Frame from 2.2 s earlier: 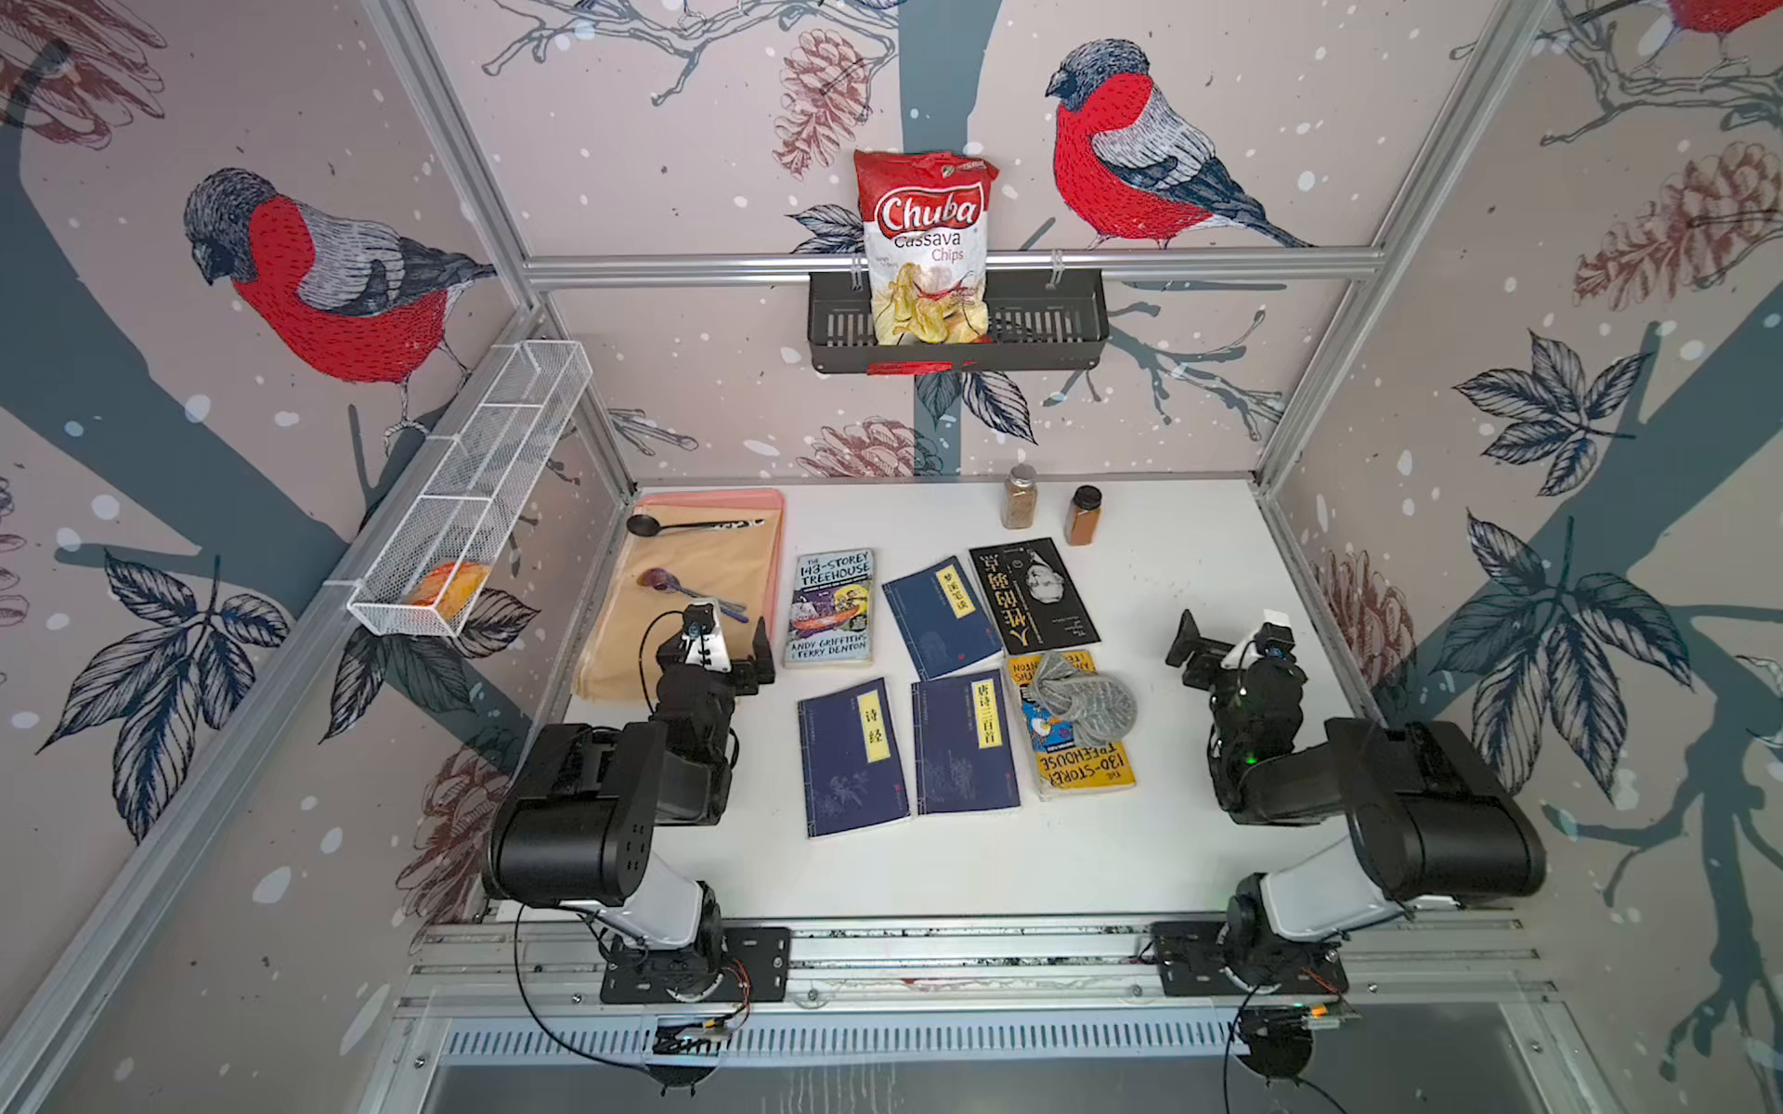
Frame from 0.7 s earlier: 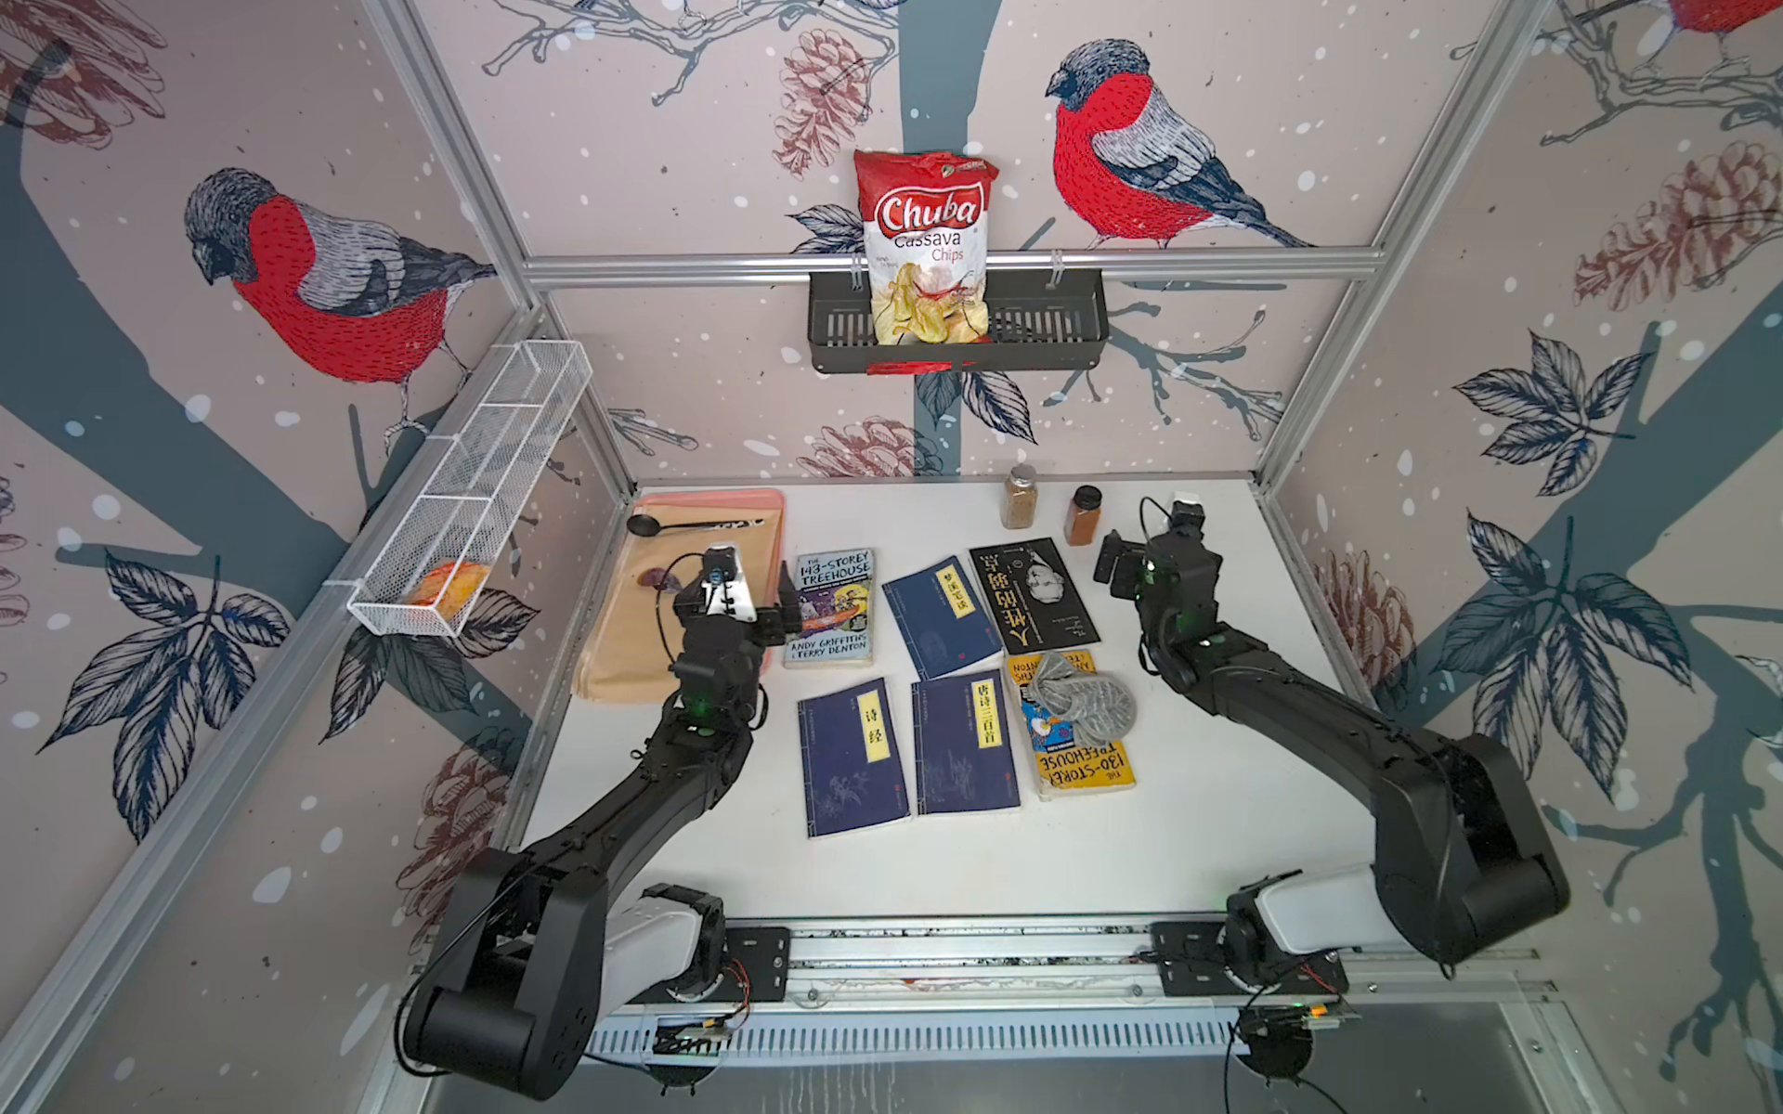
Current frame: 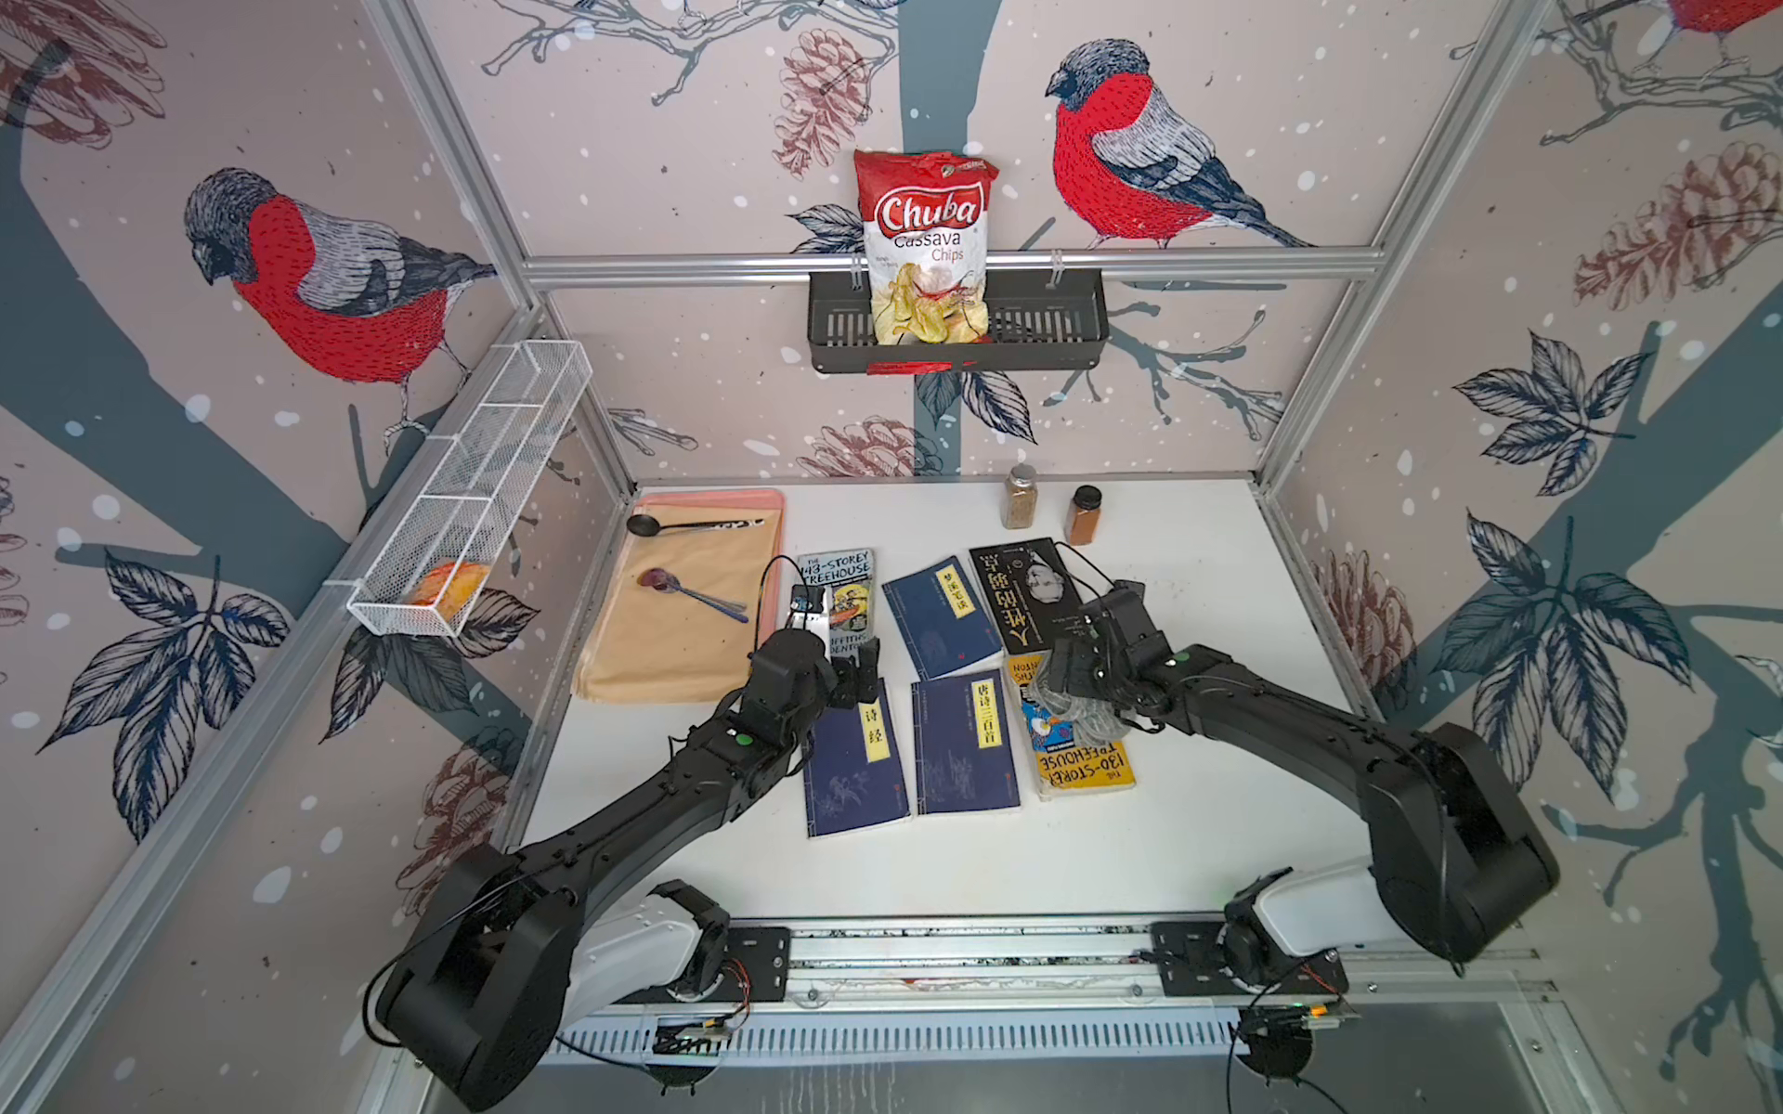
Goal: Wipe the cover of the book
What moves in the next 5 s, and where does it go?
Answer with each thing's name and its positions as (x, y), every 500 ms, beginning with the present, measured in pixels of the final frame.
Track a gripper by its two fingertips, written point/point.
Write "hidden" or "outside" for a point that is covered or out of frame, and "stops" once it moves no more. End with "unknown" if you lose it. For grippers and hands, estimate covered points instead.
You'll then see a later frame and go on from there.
grey cloth: (1081, 699) (1078, 702) (1086, 686) (1077, 715) (1078, 733) (1076, 735) (1074, 735) (1078, 700) (1082, 679) (1084, 682) (1125, 669)
black book: (1034, 596) (1034, 596) (1034, 596) (1034, 596) (1034, 596) (1031, 591) (1027, 585) (1025, 582) (1021, 576) stops
robot's left gripper: (810, 634)/(873, 640) (832, 639)/(892, 648) (893, 652)/(933, 664) (992, 659)/(992, 659) (1004, 685)/(1004, 685) stops
robot's right gripper: (1053, 660)/(1113, 670) (1059, 692)/(1100, 699) (1090, 674)/(1096, 675) (1070, 701)/(1076, 702) (1072, 724)/(1077, 725) (1068, 677)/(1074, 679) (1060, 710)/(1066, 712) (1091, 707)/(1096, 709) (1066, 651)/(1071, 653) (1083, 680)/(1089, 682) (1125, 654)/(1130, 655)

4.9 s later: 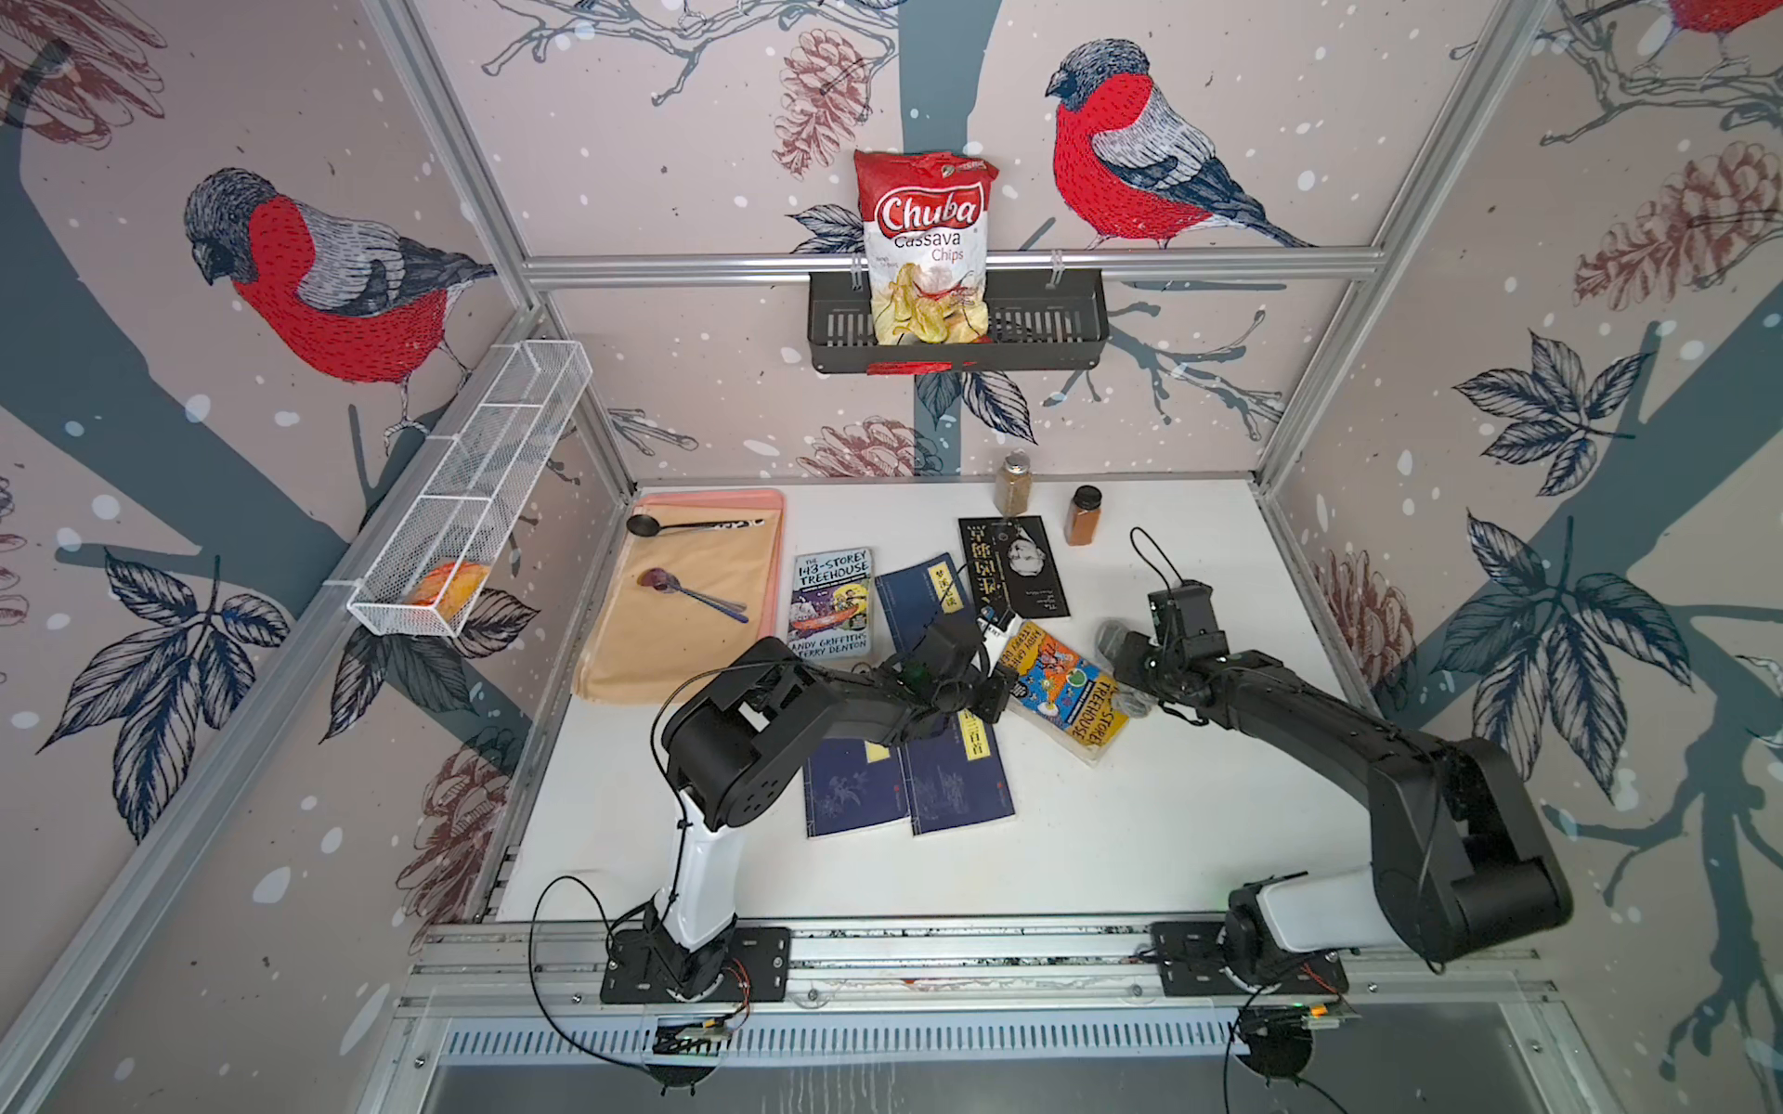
grey cloth: (1125, 666) (1123, 677) (1103, 719) (1098, 707) (1086, 693) (1073, 679) (1061, 677) (1058, 738) (1055, 669) (1045, 695) (1042, 699)
robot's right gripper: (1126, 658)/(1131, 660) (1118, 673)/(1123, 675) (1089, 713)/(1095, 714) (1084, 698)/(1089, 699) (1061, 709)/(1066, 710) (1061, 725)/(1067, 726) (1054, 664)/(1059, 666) (1055, 732)/(1061, 734) (1046, 669)/(1052, 670) (1036, 714)/(1041, 716) (1029, 687)/(1034, 688)

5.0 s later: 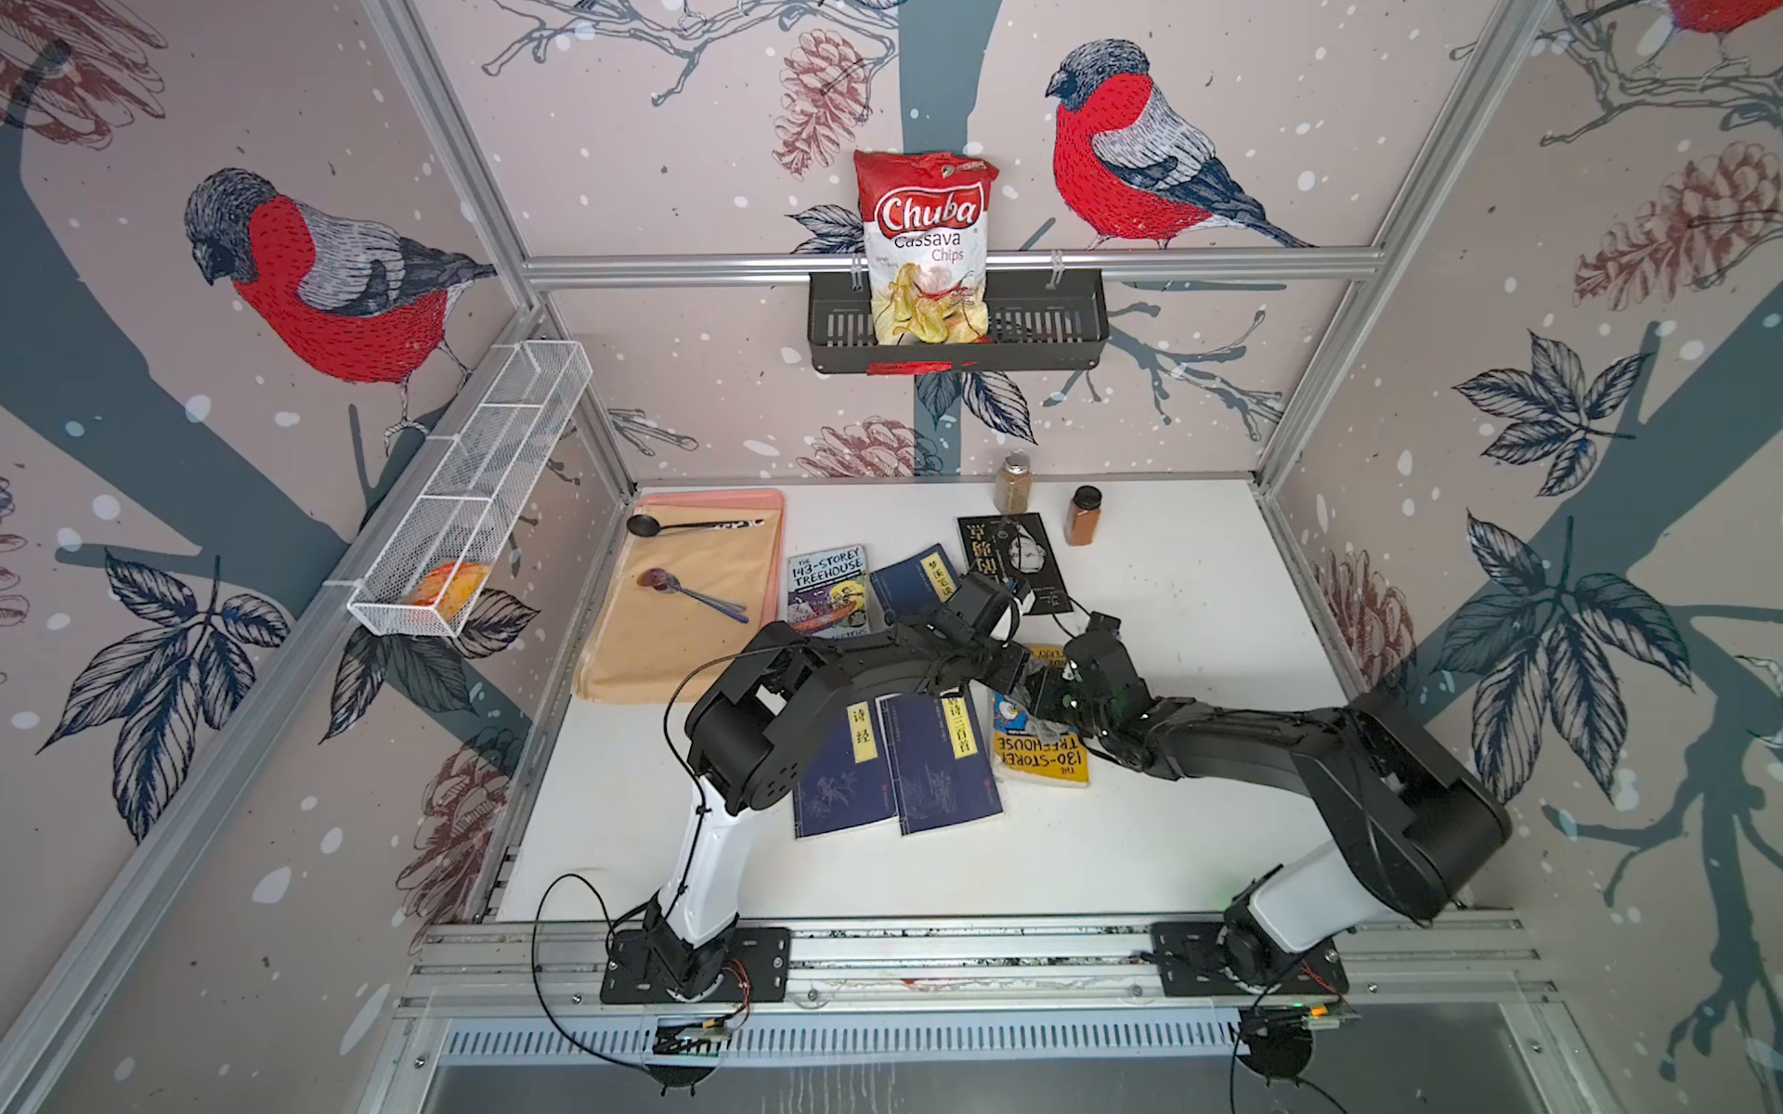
grey cloth: (1042, 699) (1050, 749) (1025, 699) (1016, 706) (1006, 718) (1007, 732) (1029, 747) (1048, 760) stops
robot's left gripper: (1016, 663)/(1016, 663) (1007, 665)/(1007, 665) (1007, 662)/(1007, 662) (1008, 664)/(1008, 664) (1011, 661)/(1011, 661) (1013, 657)/(1013, 657) (1004, 646)/(1012, 650) (987, 610)/(1005, 618) (996, 630)/(1004, 633) (978, 606)/(997, 612) (985, 630)/(998, 633)
robot's right gripper: (1029, 687)/(1034, 688) (1039, 737)/(1044, 738) (1010, 695)/(1014, 696) (994, 723)/(999, 723) (994, 728)/(998, 729) (985, 735)/(990, 735) (1005, 747)/(1009, 747) (1032, 750)/(1036, 751) stops

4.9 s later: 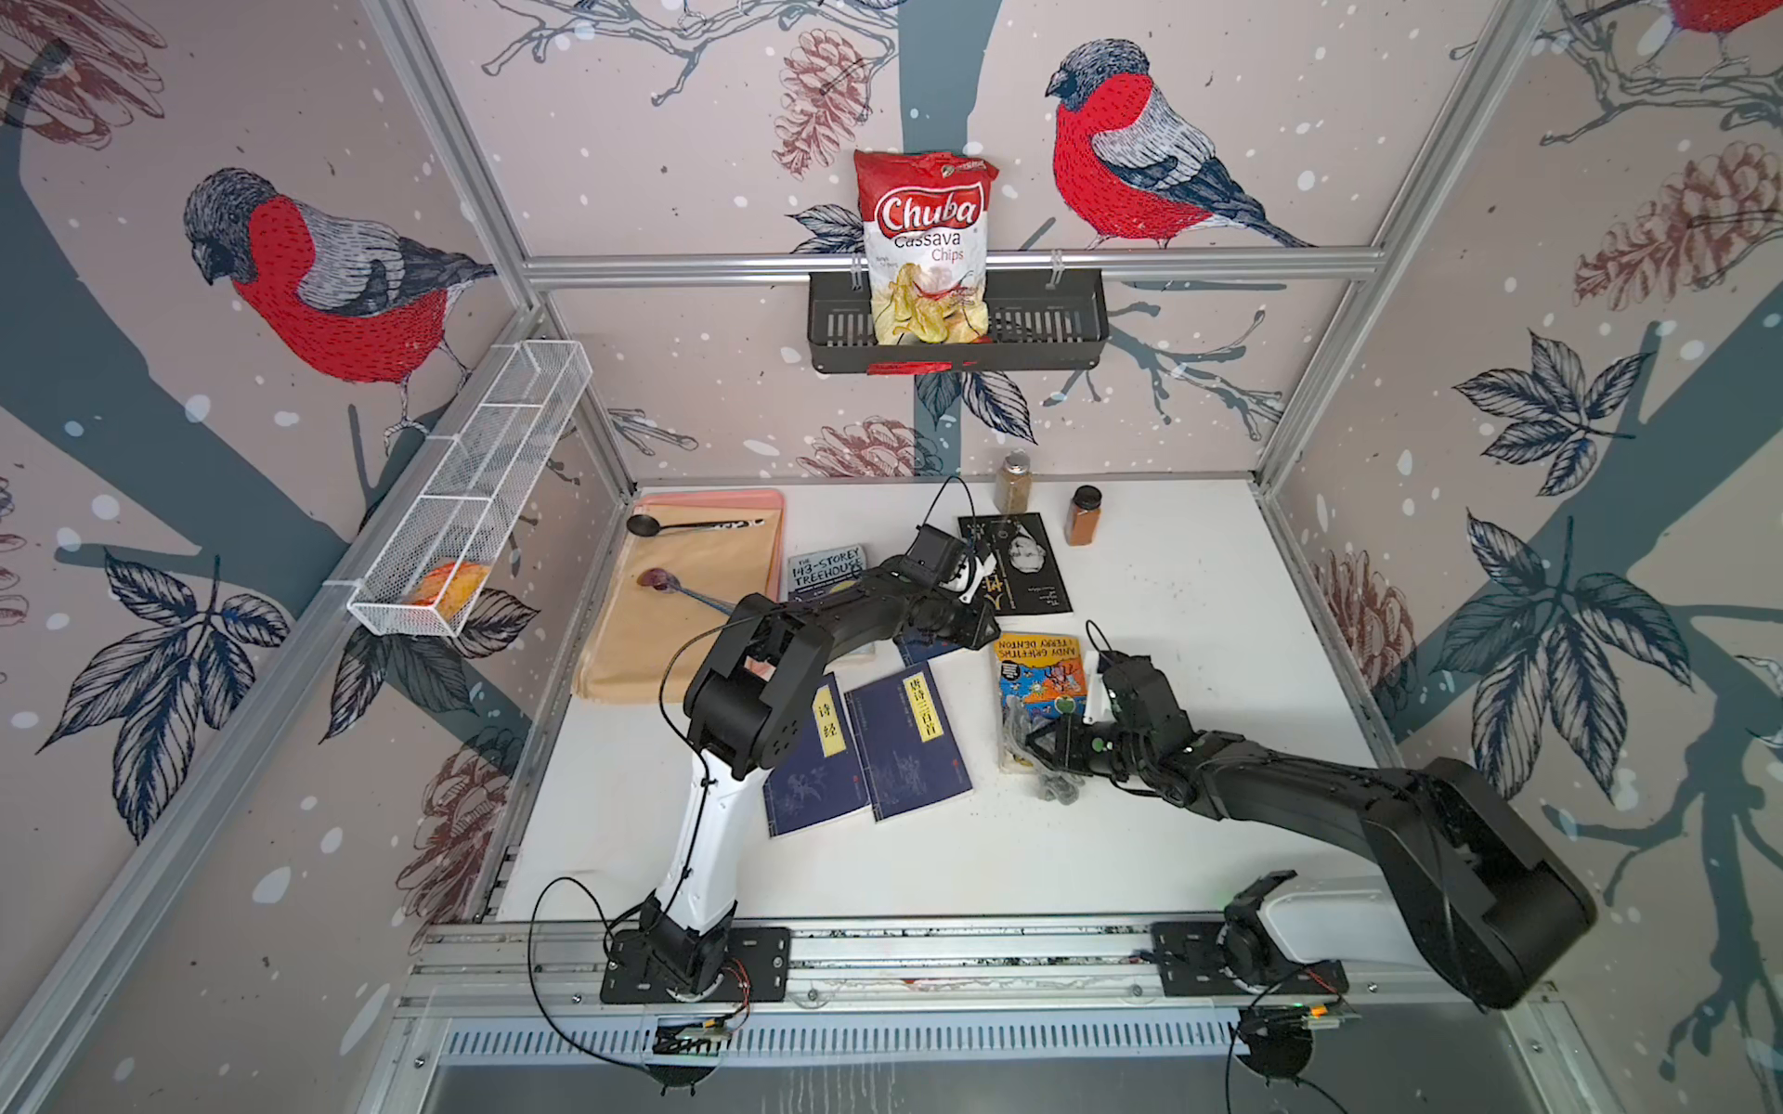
grey cloth: (1048, 755) (1046, 737) (1037, 682) (1033, 669) (1045, 727) (1043, 671) (1062, 643) (1036, 647) (1009, 666) (985, 688) (961, 710)
yellow illustrated book: (1042, 702) (1045, 698) (1049, 698) (1053, 707) (1053, 719) (1053, 719) (1075, 727) stops
robot's left gripper: (983, 627)/(998, 631) (1000, 632)/(1000, 632) (1002, 632)/(1002, 632) (1010, 641)/(1010, 641) (1012, 648)/(1012, 648) (1013, 646)/(1013, 646) (1029, 655)/(1029, 655) (963, 597)/(992, 605) (876, 685)/(909, 690) (858, 705)/(893, 708) (876, 689)/(910, 691)
robot's right gripper: (1032, 743)/(1036, 744) (1033, 730)/(1037, 731) (1012, 661)/(1016, 662) (1012, 661)/(1017, 662) (1032, 726)/(1037, 727) (1029, 660)/(1034, 662) (1060, 649)/(1065, 650) (1036, 639)/(1041, 639) (957, 681)/(961, 680) (939, 702)/(943, 701) (949, 706)/(954, 705)

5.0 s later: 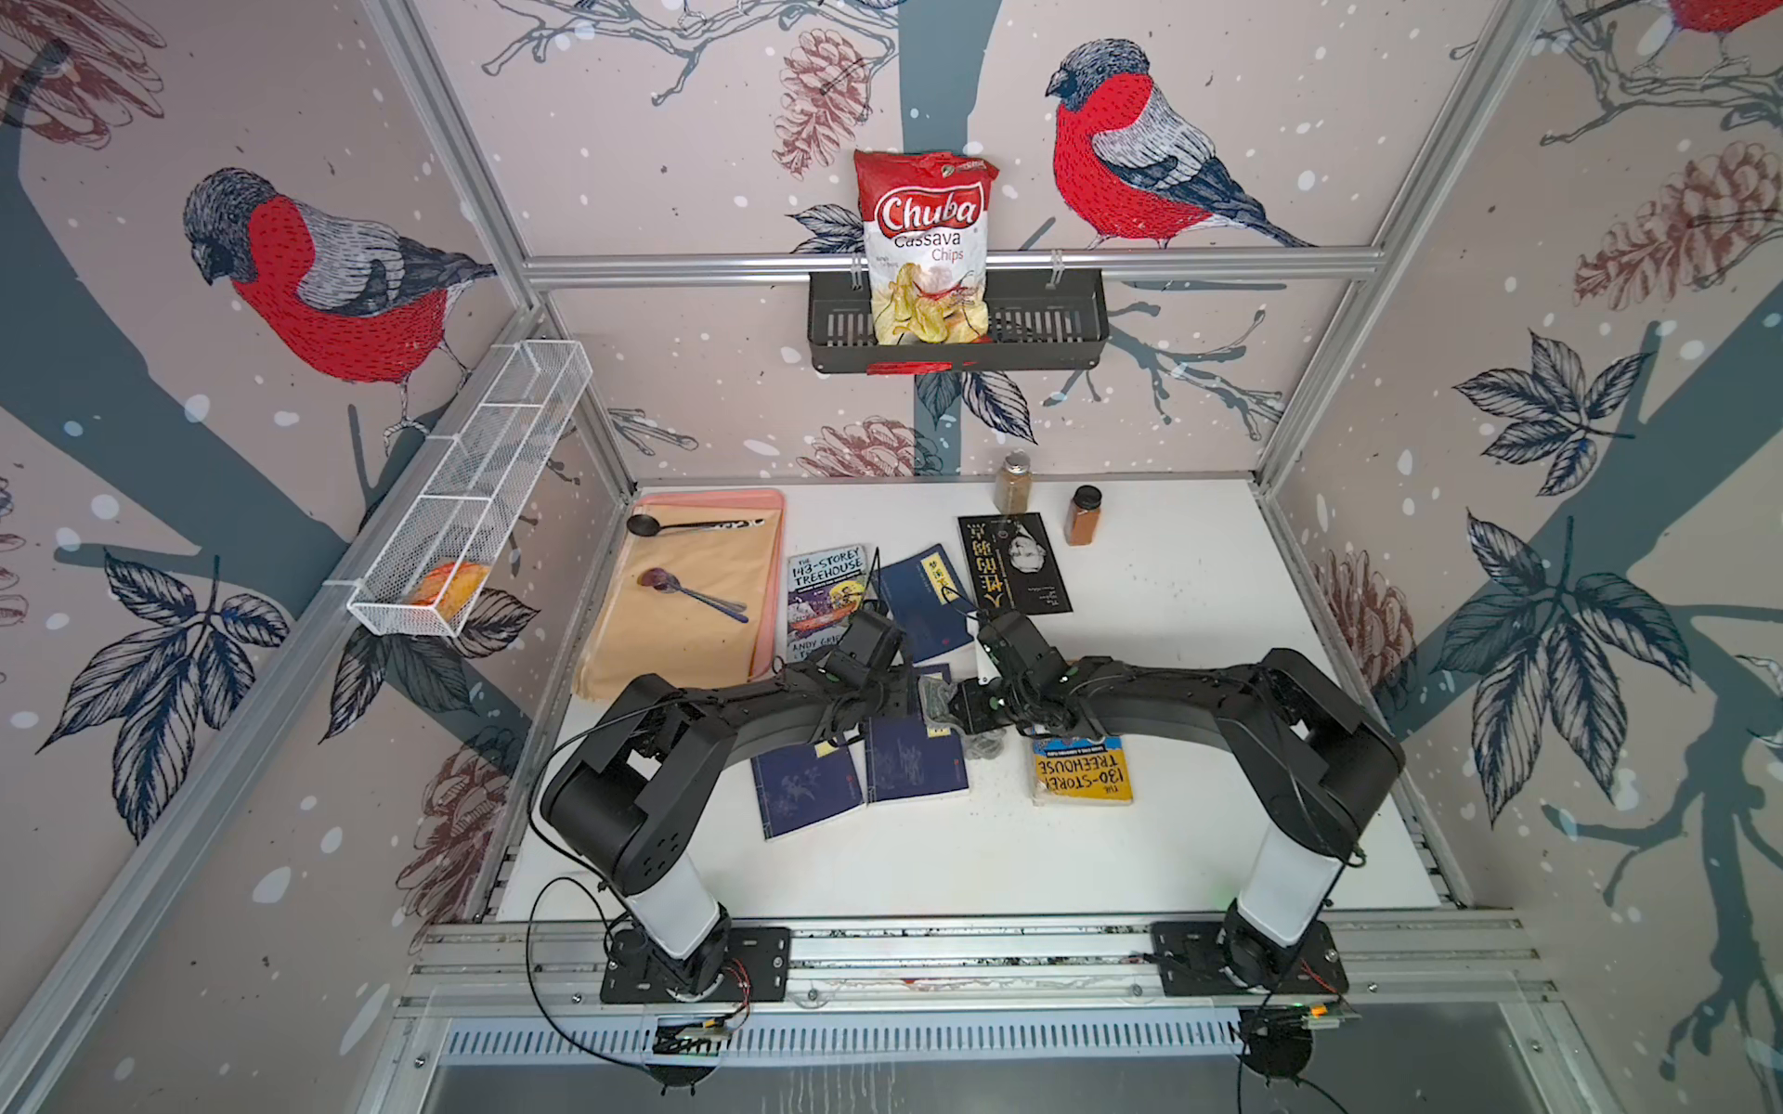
grey cloth: (961, 710) (985, 706) (977, 697) (979, 723) (1000, 716) (1004, 723) (997, 739) (994, 755) (1001, 756) (1004, 719) (1004, 762)
navy book with yellow label: (914, 732) (925, 732) (925, 729) (932, 729) (969, 737) stops
robot's left gripper: (876, 689)/(910, 691) (914, 690)/(948, 694) (869, 699)/(908, 702) (889, 718)/(919, 721) (932, 726)/(954, 730) (952, 669)/(952, 669) (957, 688)/(957, 689) stops
robot's right gripper: (949, 706)/(954, 705) (968, 695)/(973, 695) (962, 682)/(967, 681) (969, 718)/(973, 717) (999, 706)/(1004, 705) (996, 720)/(1002, 719) (991, 752)/(997, 751) (989, 743)/(994, 743) (995, 764)/(1000, 764) (991, 688)/(996, 689) (1002, 763)/(1007, 763)

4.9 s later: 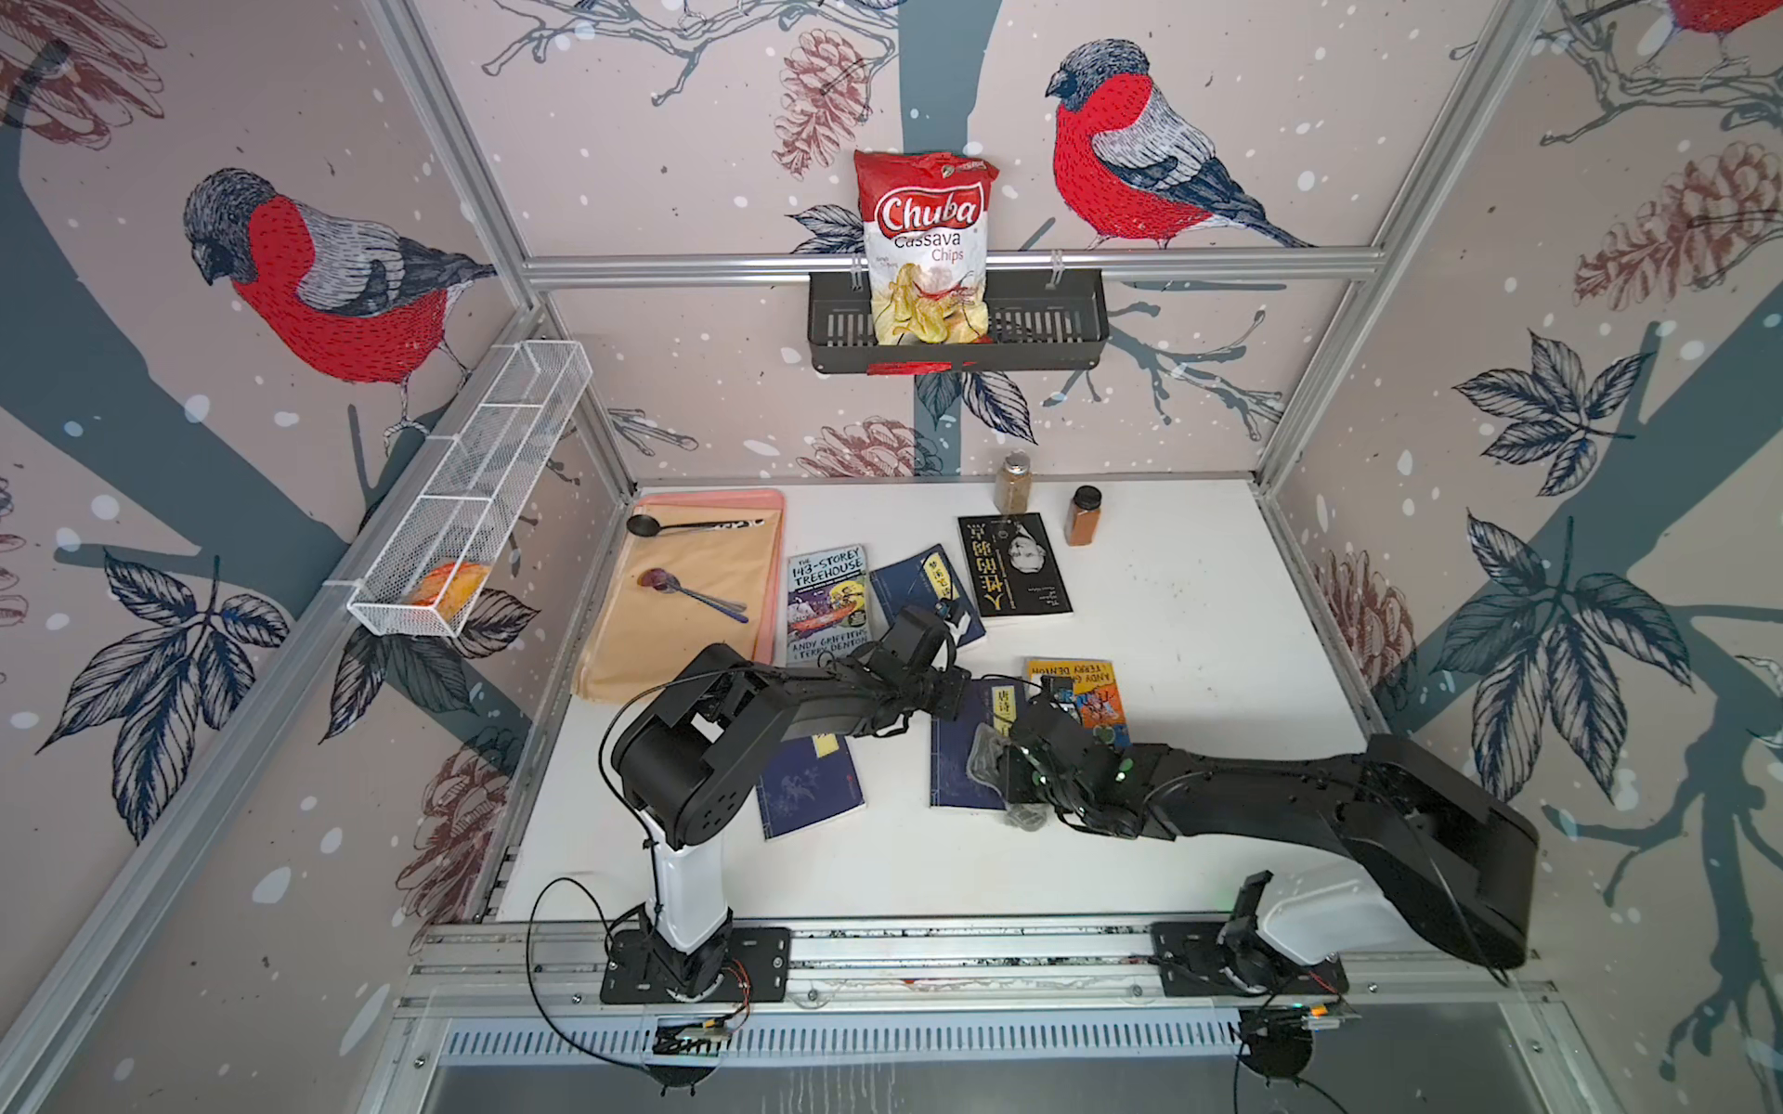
grey cloth: (1006, 774) (999, 714) (1004, 755) (995, 724) (1002, 756) (987, 716) (981, 747) (998, 724) (1002, 730) (997, 766) (1005, 773)
navy book with yellow label: (981, 741) (981, 741) (981, 741) (981, 741) (981, 741) (981, 741) (981, 741) (981, 741) (957, 741) (922, 741) (922, 741)
robot's right gripper: (1000, 766)/(1006, 766) (991, 694)/(996, 695) (1001, 760)/(1007, 760) (979, 700)/(984, 700) (996, 756)/(1001, 756) (968, 719)/(973, 719) (971, 704)/(975, 705) (982, 766)/(987, 766) (1000, 681)/(1005, 682) (984, 763)/(989, 763) (998, 754)/(1004, 754)

